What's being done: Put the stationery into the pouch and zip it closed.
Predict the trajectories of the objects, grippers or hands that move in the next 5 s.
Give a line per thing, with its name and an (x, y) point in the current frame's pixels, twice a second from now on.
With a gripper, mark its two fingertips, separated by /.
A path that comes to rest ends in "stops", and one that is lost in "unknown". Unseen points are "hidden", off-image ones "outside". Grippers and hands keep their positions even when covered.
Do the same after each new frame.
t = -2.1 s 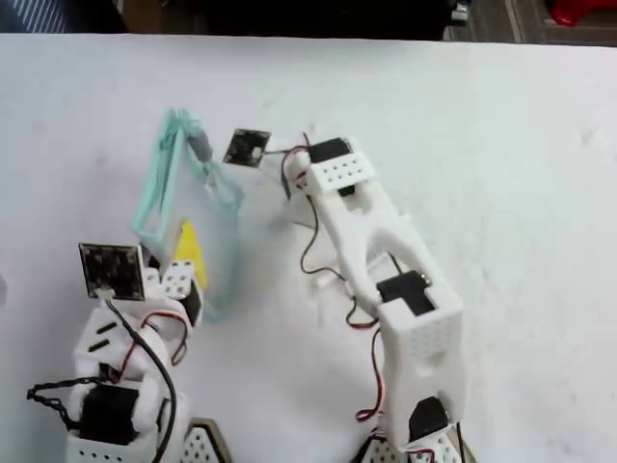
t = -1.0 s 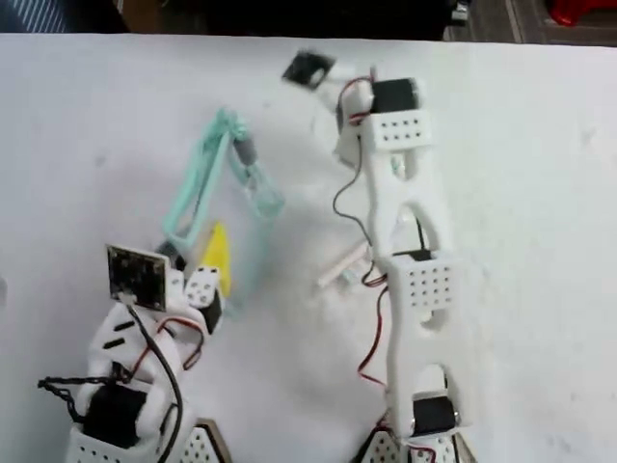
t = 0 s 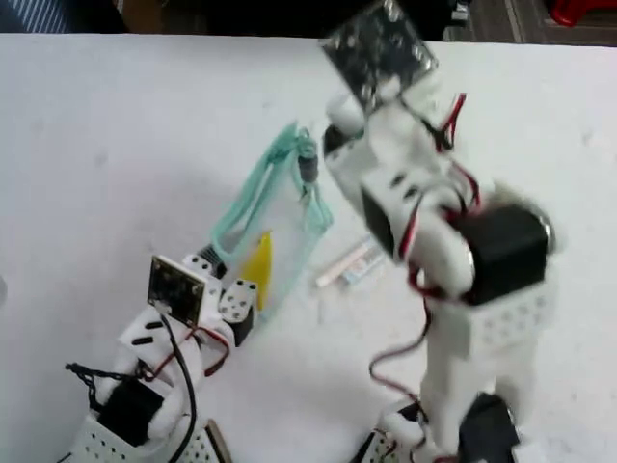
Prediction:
mint mesh zipper pouch: (274, 218) (282, 228) (278, 230) (273, 230) (274, 230) (272, 230) (276, 230) (284, 231) (279, 230) stops
green marker with white cap: (360, 138) (326, 155) (261, 172) (217, 174) (245, 162) (251, 154) (253, 153) (306, 193) (294, 182) hidden hidden
left gripper: (250, 224)/(268, 231) (261, 230)/(282, 239) (258, 230)/(280, 240) stops
right gripper: (329, 126)/(361, 111) (294, 143)/(326, 129) (229, 159)/(260, 138) (185, 160)/(215, 135) (211, 147)/(242, 130) (213, 129)/(246, 118) (219, 129)/(252, 118) (277, 176)/(302, 161) (264, 162)/(289, 147) (256, 151)/(282, 138) (239, 163)/(274, 149)

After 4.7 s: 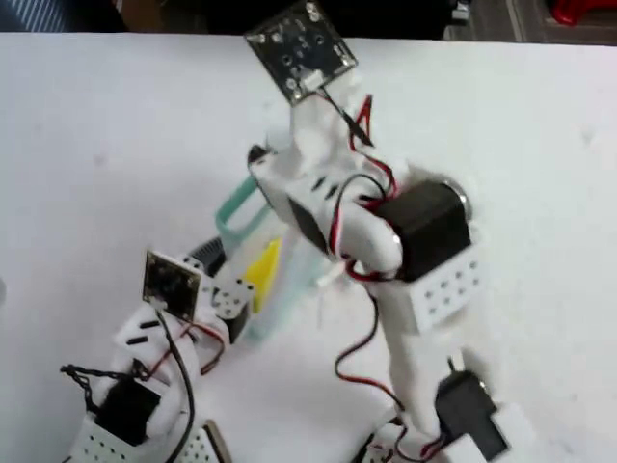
pale pink pen: (363, 250) (363, 250) (363, 250) (363, 250) (363, 250) (363, 250) (366, 253) (378, 259) (392, 250) (405, 194) (352, 110)
small light blue lead case: hidden hidden hidden hidden (366, 263) (366, 263) (370, 267) (381, 280) (386, 282) stops
right gripper: (254, 148)/(281, 136) (229, 173)/(269, 158) (281, 174)/(322, 162) (351, 168)/(393, 162) (391, 179)/(431, 177) (384, 211)/(421, 212) (380, 221)/(409, 225) (393, 218)/(414, 225) (409, 206)/(429, 216) (425, 133)/(445, 137) (363, 27)/(388, 18)

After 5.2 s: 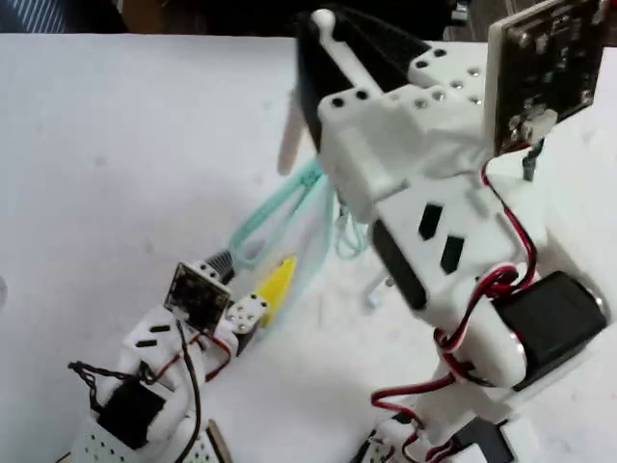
mint mesh zipper pouch: (287, 237) (287, 237) (287, 237) (287, 237) (287, 237) (284, 237) (278, 235) (272, 234) (272, 234) (272, 234) (288, 239)
pale pink pen: (301, 101) (277, 159) (288, 189) hidden hidden hidden hidden hidden hidden hidden hidden
small light blue lead case: (389, 285) (389, 285) (389, 285) (389, 285) (389, 285) (388, 284) (387, 282) (387, 281) (399, 287) (399, 188) (320, 156)
left gripper: (273, 241)/(295, 256) (273, 241)/(296, 256) (273, 241)/(296, 256) (273, 241)/(296, 256) (272, 241)/(295, 255) (268, 240)/(291, 252) (262, 237)/(285, 249) (255, 234)/(280, 245) (255, 234)/(280, 245) (254, 233)/(278, 242) (275, 243)/(297, 257)
right gripper: (302, 16)/(329, 6) (261, 82)/(282, 74) (269, 94)/(324, 72) (313, 83)/(383, 62) (392, 124)/(455, 115) (416, 184)/(467, 181) (397, 228)/(438, 225) (378, 272)/(410, 268) (399, 268)/(422, 271) (404, 146)/(430, 146) (307, 119)/(330, 107)

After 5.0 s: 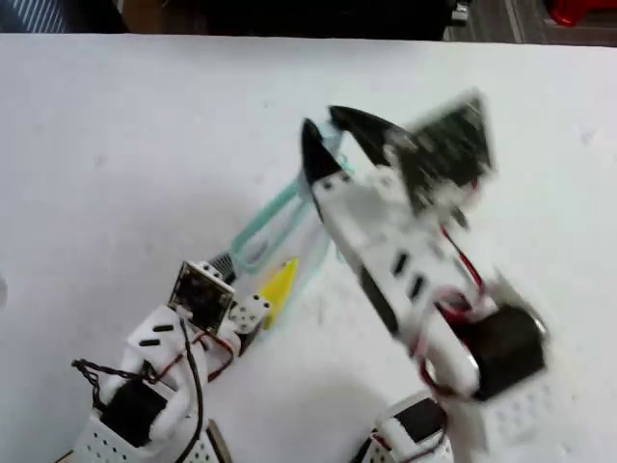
mint mesh zipper pouch: (288, 239) (289, 239) (291, 240) (295, 241) (294, 240) (292, 239) (288, 234) (293, 230) (296, 230) (298, 230) (285, 217)
small light blue lead case: (320, 156) (290, 184) (287, 196) (304, 212) hidden hidden hidden hidden hidden hidden hidden
left gripper: (275, 243)/(297, 257) (276, 244)/(299, 257) (277, 245)/(300, 258) (278, 245)/(301, 259) (277, 245)/(300, 259) (276, 245)/(298, 258) (269, 244)/(285, 253) (271, 241)/(285, 256) (274, 239)/(286, 255) (275, 237)/(286, 253) (260, 226)/(274, 241)
right gripper: (307, 119)/(330, 107) (268, 154)/(290, 142) (266, 169)/(285, 156) (288, 195)/(307, 182) (277, 208)/(298, 190) (282, 202)/(321, 170) (305, 194)/(364, 156) (304, 202)/(381, 172) (283, 224)/(345, 198) (267, 235)/(310, 213) (264, 231)/(296, 214)

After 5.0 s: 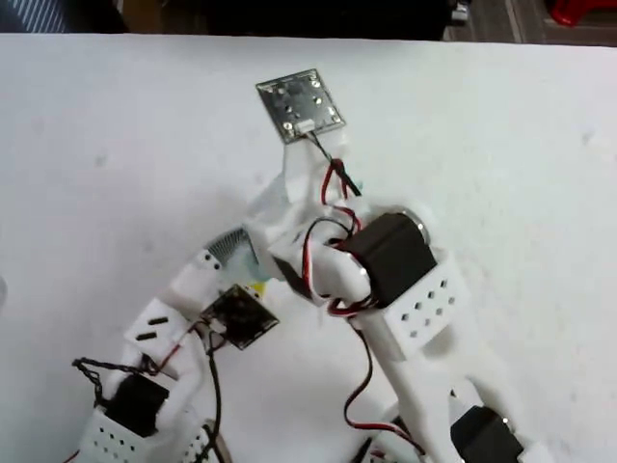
mint mesh zipper pouch: (285, 217) (276, 200) (260, 191) (250, 188) (234, 190) (256, 182) (310, 181) (329, 275) (324, 289) (321, 252) (295, 225)
left gripper: (260, 226)/(274, 241) (245, 216)/(262, 231) (230, 209)/(253, 220) (224, 210)/(250, 220) (217, 214)/(255, 227) (211, 222)/(257, 240) (173, 213)/(218, 222) (173, 206)/(218, 209) (218, 200)/(253, 207) (235, 219)/(270, 237) (241, 231)/(273, 245)
right gripper: (264, 231)/(296, 214) (257, 204)/(291, 192) (234, 204)/(262, 192) (226, 198)/(249, 187) (222, 181)/(242, 170) (244, 144)/(264, 134) (289, 168)/(304, 155) (303, 286)/(309, 269) (298, 301)/(302, 285) (300, 250)/(305, 234) (301, 210)/(306, 193)

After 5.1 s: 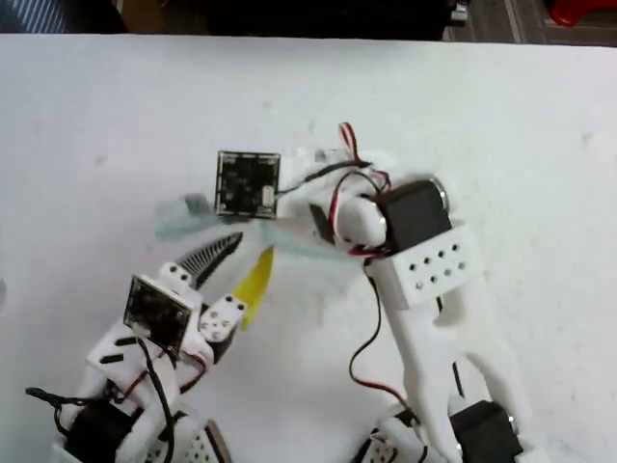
mint mesh zipper pouch: (289, 220) (310, 219) (309, 221) (309, 223) (310, 225) (311, 240) (312, 265) (309, 280) (289, 256) (302, 247) (279, 219)
left gripper: (242, 232)/(273, 245) (185, 247)/(219, 260) (165, 220)/(199, 228) (156, 202)/(189, 208) (191, 220)/(219, 233) (213, 231)/(245, 260) (227, 240)/(268, 288) (241, 249)/(288, 310) (259, 262)/(294, 305) (279, 252)/(297, 268) (259, 229)/(275, 240)
right gripper: (301, 203)/(306, 186) (301, 203)/(306, 186) (299, 205)/(303, 189) (297, 208)/(302, 191) (298, 210)/(303, 193) (299, 230)/(304, 213) (299, 262)/(304, 245) (296, 289)/(299, 271) (279, 295)/(276, 271) (286, 277)/(290, 205) (294, 230)/(308, 180)

